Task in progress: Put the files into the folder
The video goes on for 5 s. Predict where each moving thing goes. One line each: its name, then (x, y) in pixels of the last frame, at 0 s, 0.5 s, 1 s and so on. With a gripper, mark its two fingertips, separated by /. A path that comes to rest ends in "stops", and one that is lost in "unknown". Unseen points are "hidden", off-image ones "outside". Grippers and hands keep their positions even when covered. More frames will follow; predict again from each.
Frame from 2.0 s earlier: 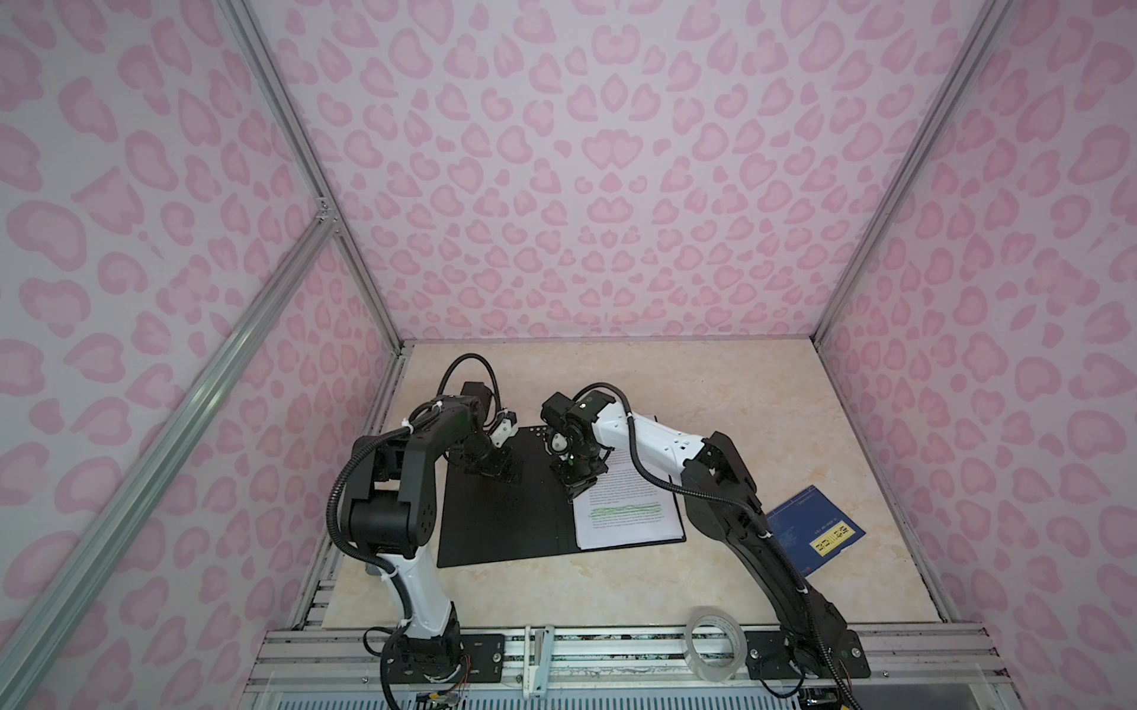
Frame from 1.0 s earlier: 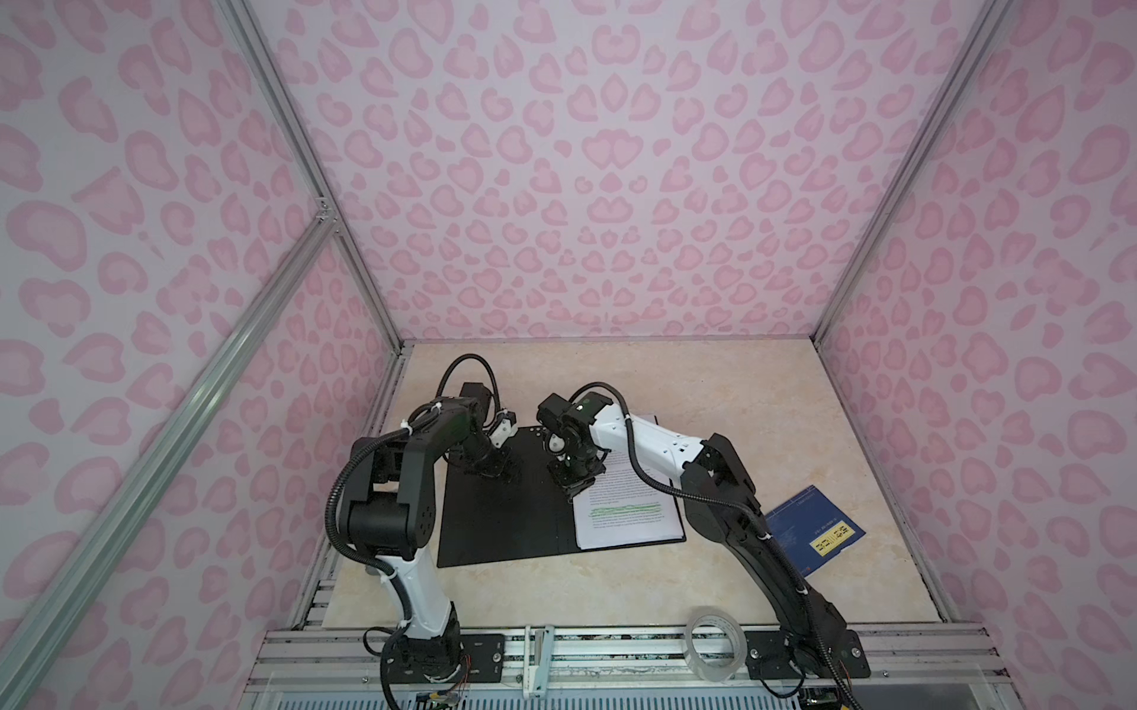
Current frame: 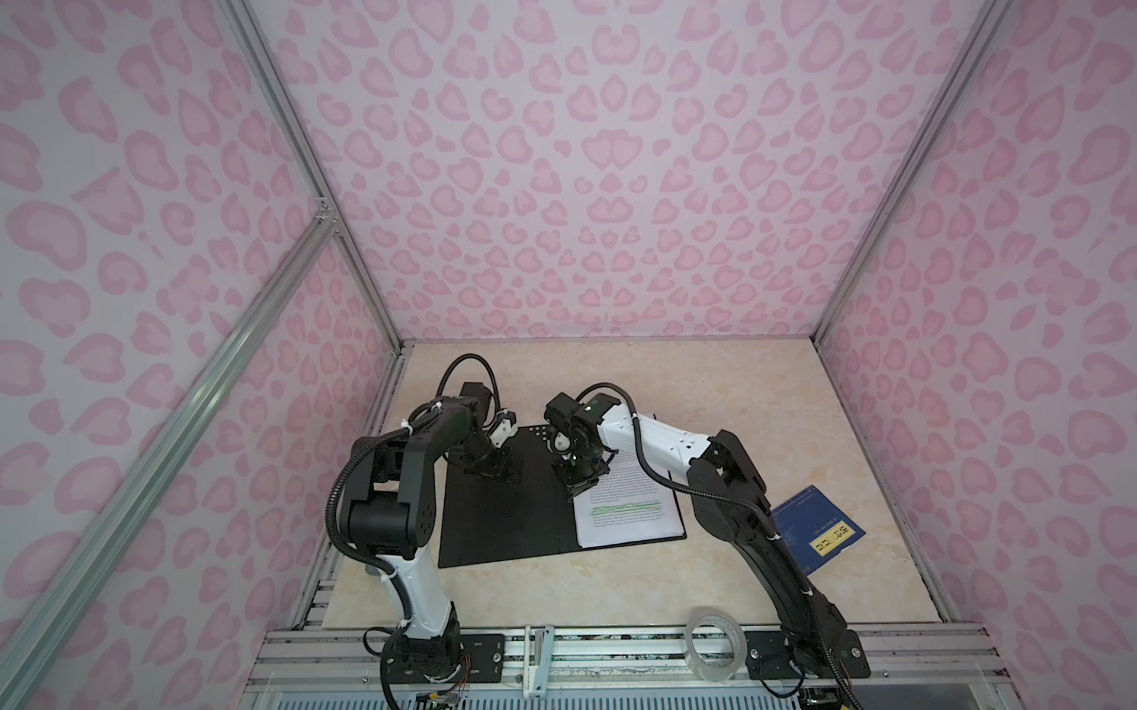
robot's right gripper: (570, 495)/(574, 493) (571, 496)/(575, 494) (569, 490)/(574, 488) (570, 479)/(577, 476) (568, 469)/(575, 465) (570, 459)/(577, 456) (564, 466)/(569, 463) (567, 470)/(572, 468) (572, 479)/(576, 477) (574, 486)/(578, 484) (575, 489)/(578, 487)

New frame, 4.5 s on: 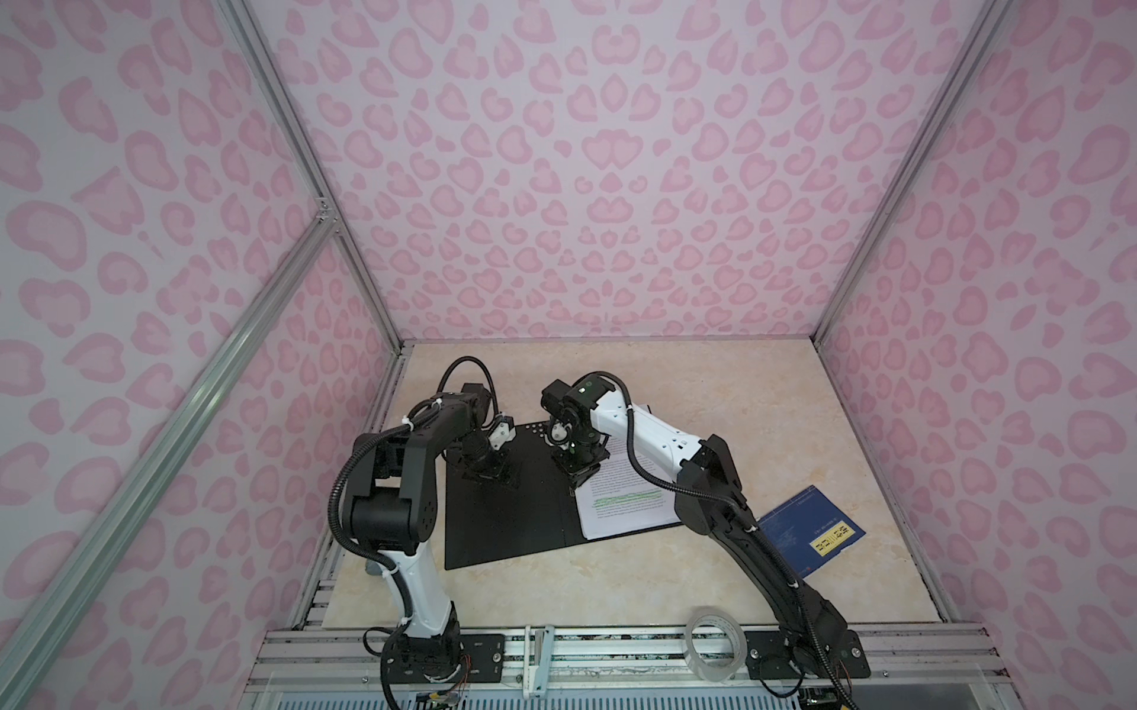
robot's left gripper: (483, 483)/(518, 489) (483, 484)/(517, 490) (484, 484)/(518, 491) (484, 484)/(518, 490) (484, 479)/(519, 486) (471, 453)/(510, 458) (501, 459)/(535, 459) (521, 459)/(555, 462) (532, 465)/(567, 468) (554, 472)/(589, 474) (564, 472)/(598, 475)
robot's right gripper: (574, 486)/(578, 484) (575, 489)/(578, 487) (575, 491)/(579, 489) (575, 493)/(578, 491) (571, 484)/(577, 481) (580, 439)/(588, 436) (632, 411)/(645, 409) (665, 387)/(679, 386) (688, 372)/(698, 373) (684, 387)/(721, 395) (701, 395)/(737, 407)

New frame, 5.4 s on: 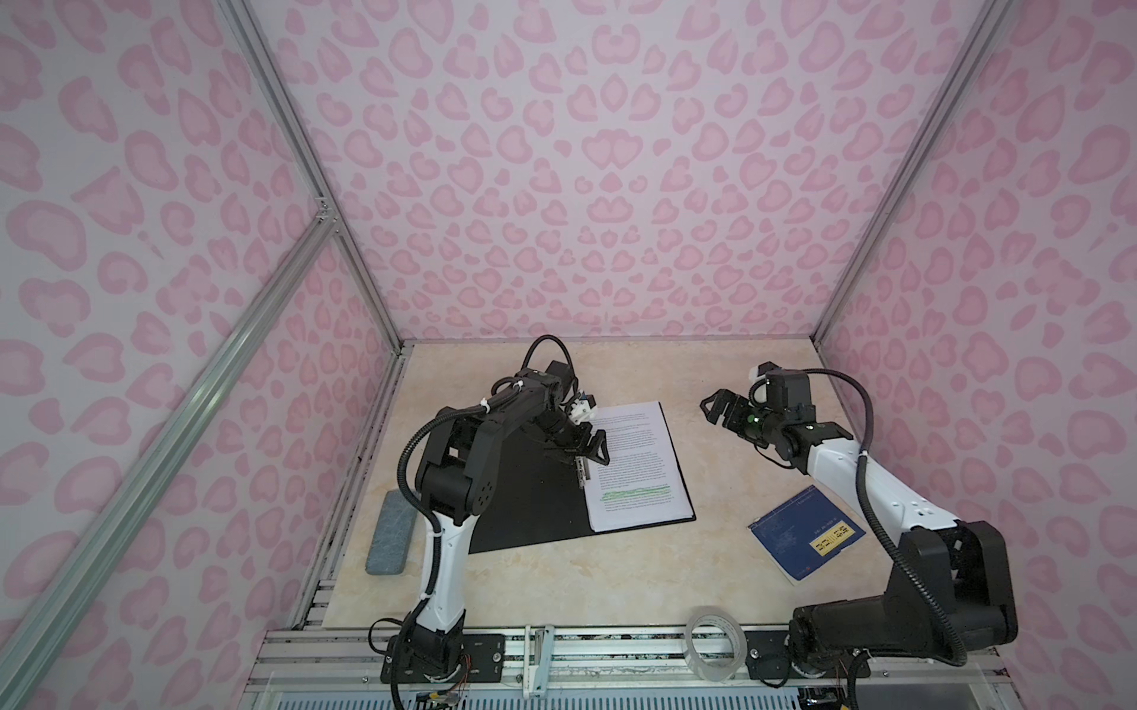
folder with white cover and black interior: (572, 476) (583, 460) (583, 460) (583, 460) (583, 460) (586, 459) (592, 458) (593, 457) (595, 455) stops
printed paper with green highlight: (631, 467) (643, 454) (643, 454) (643, 454) (643, 454) (647, 454) stops
robot's left gripper: (575, 462)/(608, 463) (584, 441)/(616, 446) (491, 437)/(530, 436) (469, 453)/(509, 449) (464, 461)/(504, 457) (476, 462)/(513, 456) (486, 459)/(520, 450) (486, 455)/(519, 445) (486, 449)/(518, 438) (497, 440)/(523, 426) (512, 432)/(531, 415)
robot's right gripper: (703, 404)/(736, 421) (706, 408)/(735, 427) (700, 415)/(733, 431) (696, 433)/(726, 444) (682, 443)/(711, 453) (679, 443)/(707, 453) stops

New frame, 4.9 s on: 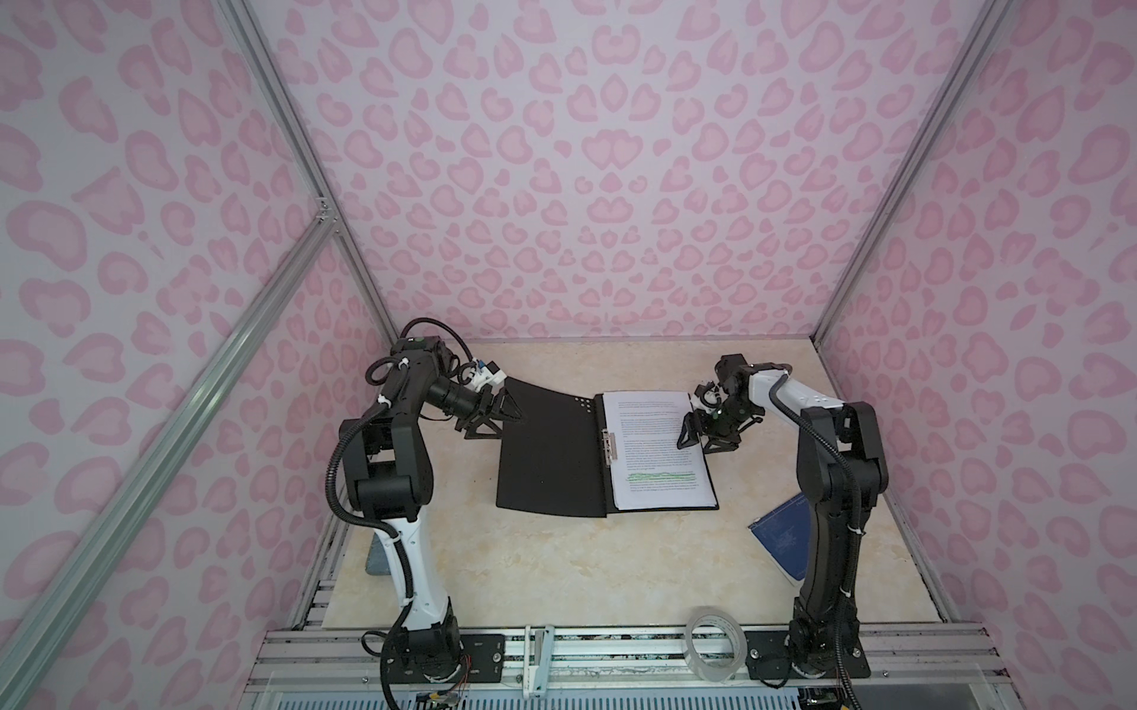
folder with white cover and black interior: (602, 453) (599, 451) (600, 449) (613, 449) (632, 456) (637, 457) stops
robot's left gripper: (506, 437)/(528, 421) (520, 424)/(535, 405) (520, 413)/(536, 397) (538, 404)/(555, 389) (566, 401)/(586, 394) (597, 398)/(619, 400) (608, 393)/(631, 396) (617, 394)/(642, 399) (618, 388)/(646, 395) (541, 355)/(576, 364) (496, 373)/(535, 374)
robot's right gripper: (677, 452)/(702, 458) (675, 452)/(698, 459) (682, 444)/(707, 450) (686, 429)/(711, 436) (674, 401)/(694, 412) (649, 388)/(663, 401) (637, 382)/(649, 397) (637, 378)/(648, 393) (639, 385)/(650, 401) (644, 400)/(658, 413) (657, 426)/(679, 434)

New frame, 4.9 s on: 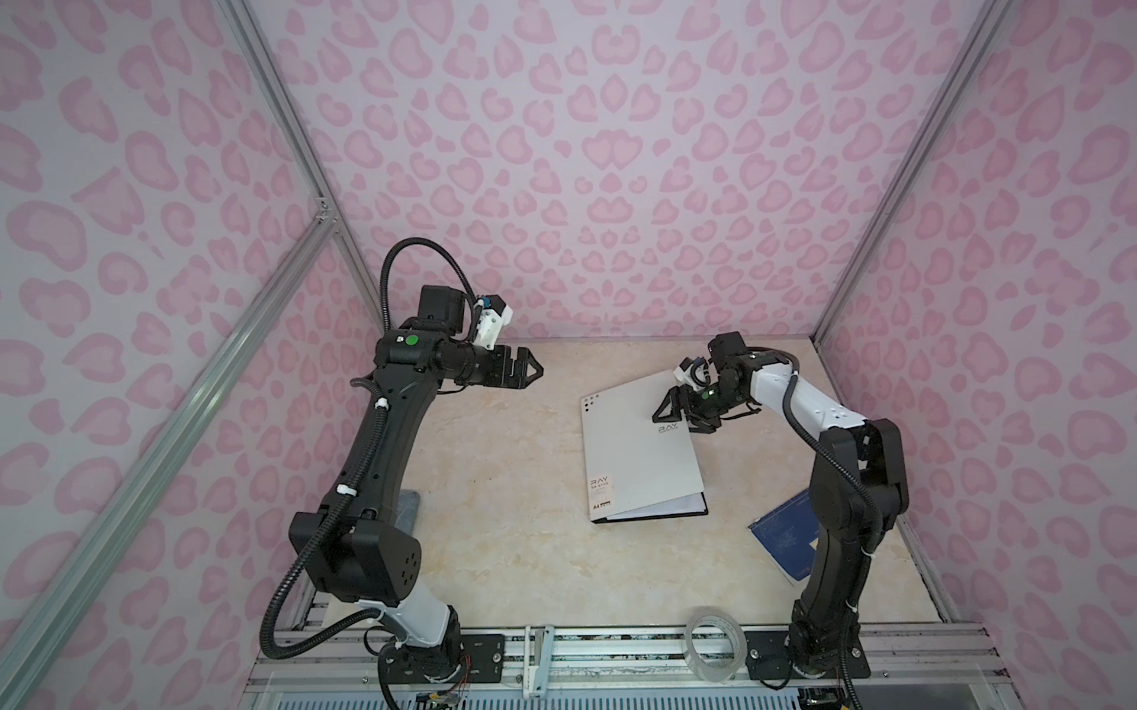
folder with white cover and black interior: (641, 451) (641, 457) (641, 458) (634, 457) (615, 456) (604, 456) stops
robot's left gripper: (502, 369)/(541, 371) (500, 399)/(536, 398) (502, 411)/(538, 410) (501, 411)/(537, 409) (496, 411)/(534, 409) (491, 405)/(529, 404) (463, 405)/(506, 403) (425, 437)/(469, 426) (426, 446)/(469, 436) (427, 441)/(471, 433) (435, 434)/(479, 429)
robot's right gripper: (654, 419)/(674, 428) (667, 457)/(695, 459) (673, 461)/(703, 463) (657, 460)/(685, 464) (634, 450)/(661, 452) (628, 454)/(655, 457) (662, 411)/(699, 417) (704, 396)/(744, 398) (741, 418)/(787, 420) (755, 437)/(801, 442) (749, 428)/(793, 432)

